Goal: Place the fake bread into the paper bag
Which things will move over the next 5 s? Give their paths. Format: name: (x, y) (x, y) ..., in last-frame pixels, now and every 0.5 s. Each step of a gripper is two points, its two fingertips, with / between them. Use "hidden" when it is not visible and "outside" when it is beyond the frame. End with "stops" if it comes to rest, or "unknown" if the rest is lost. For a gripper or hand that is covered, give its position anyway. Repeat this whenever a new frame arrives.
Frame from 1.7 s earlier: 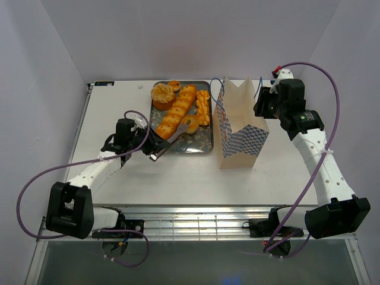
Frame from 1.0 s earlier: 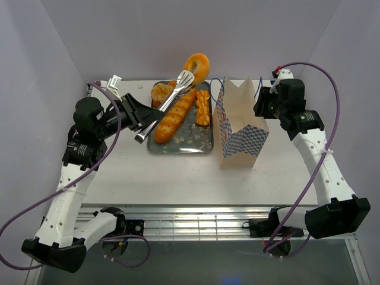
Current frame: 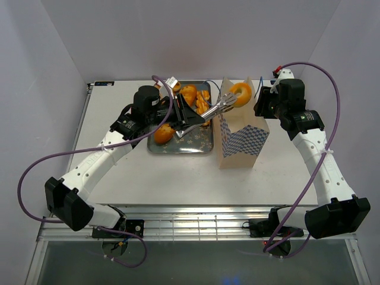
ring-shaped bagel: (240, 94) (239, 121) (239, 131) stops
metal tongs: (206, 116) (201, 109) (171, 101) (156, 99) (164, 91) (171, 92) (173, 101) (173, 105) (176, 104) (177, 109) (175, 111)
robot's left gripper: (200, 122)/(204, 120) (200, 119)/(205, 117) (163, 104)/(169, 104) (155, 108)/(161, 106) (158, 95)/(164, 92) (174, 96)/(182, 95) (174, 101)/(184, 103) (169, 104)/(179, 107) (173, 103)/(182, 107) (174, 108)/(182, 113) (176, 107)/(178, 109)

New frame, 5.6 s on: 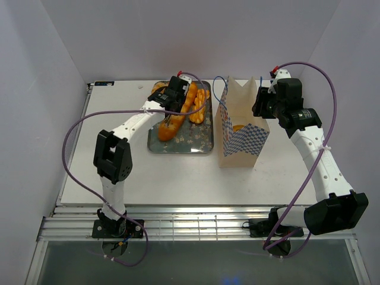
metal tongs: (171, 110) (161, 116) (156, 123) (154, 130) (163, 117) (173, 104) (180, 94) (180, 91) (179, 94) (178, 103) (176, 105)
robot's left gripper: (171, 108)/(174, 110) (155, 112)/(161, 113) (150, 133)/(155, 133) (141, 140)/(150, 140) (157, 114)/(167, 114) (171, 85)/(180, 88) (173, 91)/(182, 96) (173, 87)/(182, 93) (173, 87)/(182, 92) (175, 87)/(184, 93) (165, 98)/(178, 104)

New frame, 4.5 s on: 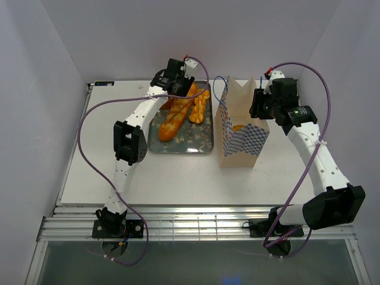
long baguette: (178, 112) (178, 112) (178, 112) (178, 112) (178, 112) (178, 112) (179, 110) (181, 105) (183, 101) stops
metal tongs: (178, 103) (176, 106) (177, 111) (178, 113) (179, 114) (180, 113) (180, 111) (180, 101) (180, 94) stops
robot's left gripper: (175, 88)/(184, 93) (164, 97)/(178, 103) (163, 104)/(177, 111) (168, 111)/(181, 117) (169, 111)/(181, 117) (171, 109)/(182, 115) (174, 109)/(182, 112) (176, 99)/(182, 102) (178, 93)/(183, 95) (179, 96)/(182, 98) (178, 99)/(184, 101)

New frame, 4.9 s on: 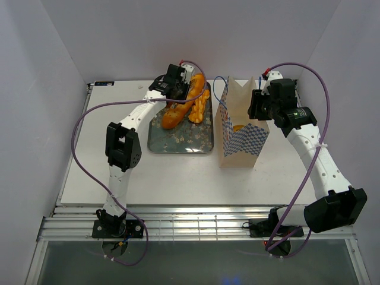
metal tongs: (179, 96) (183, 97) (186, 99) (186, 103) (186, 106) (184, 105) (181, 101) (172, 118) (166, 148) (167, 154) (165, 150)
robot's left gripper: (179, 98)/(184, 100) (181, 95)/(188, 98) (182, 99)/(190, 102) (181, 99)/(189, 103) (181, 108)/(189, 112) (180, 107)/(187, 111) (177, 94)/(182, 95) (168, 130)/(171, 129) (164, 158)/(168, 153) (167, 162)/(169, 155) (165, 158)/(165, 151)

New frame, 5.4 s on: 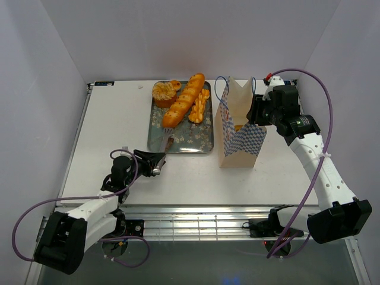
metal tongs: (163, 151) (163, 149) (163, 148) (164, 145) (165, 142) (163, 137) (160, 129) (165, 142) (164, 148) stops
robot's left gripper: (164, 161)/(164, 153) (164, 160)/(164, 153) (166, 157)/(165, 151) (168, 156)/(167, 149) (169, 149)/(168, 144) (167, 144)/(166, 140) (162, 132)/(162, 130) (167, 149)/(168, 147) (167, 159)/(167, 153) (168, 161)/(167, 154) (169, 163)/(167, 154)

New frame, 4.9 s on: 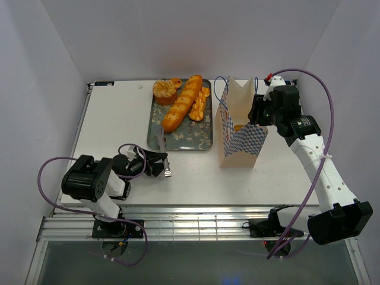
long baguette: (182, 104) (182, 104) (182, 103) (182, 103) (182, 102) (181, 101) (199, 83) (181, 68) (186, 44) (224, 58) (222, 69)
metal tongs: (164, 150) (165, 145) (168, 145) (169, 143) (170, 140) (168, 137) (167, 112) (146, 93) (142, 81) (161, 91) (157, 106)
robot's left gripper: (169, 162)/(167, 154) (170, 156)/(169, 149) (172, 157)/(172, 150) (173, 155)/(173, 147) (174, 150)/(174, 143) (173, 146)/(173, 144) (166, 123)/(166, 122) (138, 101)/(141, 101) (133, 90)/(135, 91) (144, 106)/(146, 108) (140, 123)/(142, 126)
robot's right gripper: (249, 115)/(258, 115) (249, 115)/(258, 115) (249, 115)/(258, 115) (249, 115)/(258, 115) (249, 116)/(258, 115) (249, 116)/(258, 116) (249, 115)/(259, 115) (254, 106)/(265, 106) (254, 106)/(265, 106) (259, 108)/(263, 108) (261, 108)/(262, 108)

